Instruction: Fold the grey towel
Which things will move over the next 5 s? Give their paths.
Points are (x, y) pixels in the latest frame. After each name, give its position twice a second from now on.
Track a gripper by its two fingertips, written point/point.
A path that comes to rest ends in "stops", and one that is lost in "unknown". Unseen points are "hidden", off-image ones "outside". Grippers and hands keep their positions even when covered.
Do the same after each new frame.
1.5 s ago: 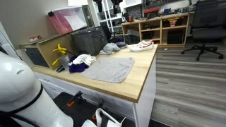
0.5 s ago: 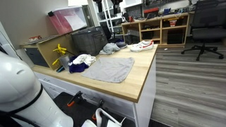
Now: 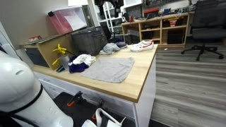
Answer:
gripper: (117, 17)/(103, 15) (126, 26)/(113, 24) (133, 37)/(121, 35) (134, 43)/(124, 42) (135, 47)/(124, 46) (138, 55)/(126, 54) (137, 55)/(127, 55) (139, 56)/(129, 57) (137, 57)/(127, 58) (137, 58)/(127, 59) (137, 60)/(128, 60)

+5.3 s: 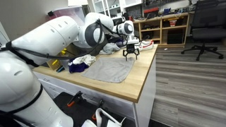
grey towel: (110, 69) (110, 69) (112, 68) (113, 67) (115, 66) (114, 67) stops
gripper: (136, 60)/(127, 61) (133, 60)/(127, 60) (131, 60)/(130, 60) (134, 54)/(134, 54) (135, 50)/(134, 50) (131, 52)/(131, 52) (127, 52)/(127, 52) (125, 52)/(125, 52) (125, 54)/(125, 54) (124, 56)/(124, 56) (120, 59)/(119, 59)

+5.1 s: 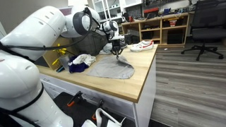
grey towel: (113, 68) (111, 68) (110, 69) (108, 69) (104, 71) (97, 75) (102, 72) (108, 68) (114, 64) (113, 65) (111, 67)
gripper: (118, 59)/(118, 59) (112, 60)/(111, 60) (106, 63)/(106, 63) (100, 68)/(100, 68) (90, 76)/(90, 76) (74, 71)/(74, 71) (99, 48)/(99, 48) (118, 45)/(117, 45) (123, 42)/(123, 42) (123, 45)/(123, 45) (118, 53)/(117, 53)

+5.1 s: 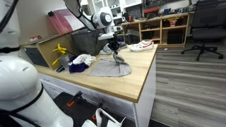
grey towel: (111, 67) (110, 68) (109, 69) (108, 69) (108, 69) (108, 69) (108, 69) (108, 69) (106, 69) stops
gripper: (117, 54)/(116, 54) (110, 58)/(110, 58) (105, 59)/(105, 59) (102, 61)/(101, 61) (100, 62)/(100, 62) (100, 62)/(100, 62) (100, 62)/(100, 62) (100, 63)/(100, 63) (95, 64)/(95, 64) (92, 68)/(91, 68) (92, 70)/(89, 71)

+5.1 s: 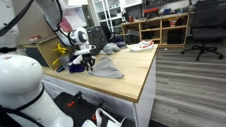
gripper: (92, 70)/(88, 71) (93, 65)/(84, 65) (97, 59)/(89, 59) (100, 58)/(92, 57) (100, 58)/(93, 57) (103, 57)/(96, 57) (104, 58)/(99, 58) (101, 58)/(101, 58) (100, 56)/(99, 56) (100, 55)/(99, 55) (98, 54)/(97, 54)

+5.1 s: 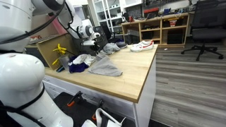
gripper: (98, 53)/(97, 53) (97, 50)/(97, 50) (97, 51)/(96, 51) (99, 51)/(99, 51) (101, 53)/(101, 53) (105, 55)/(105, 55) (108, 57)/(107, 57) (109, 56)/(108, 57) (114, 56)/(113, 56) (117, 56)/(112, 58) (115, 55)/(105, 58)

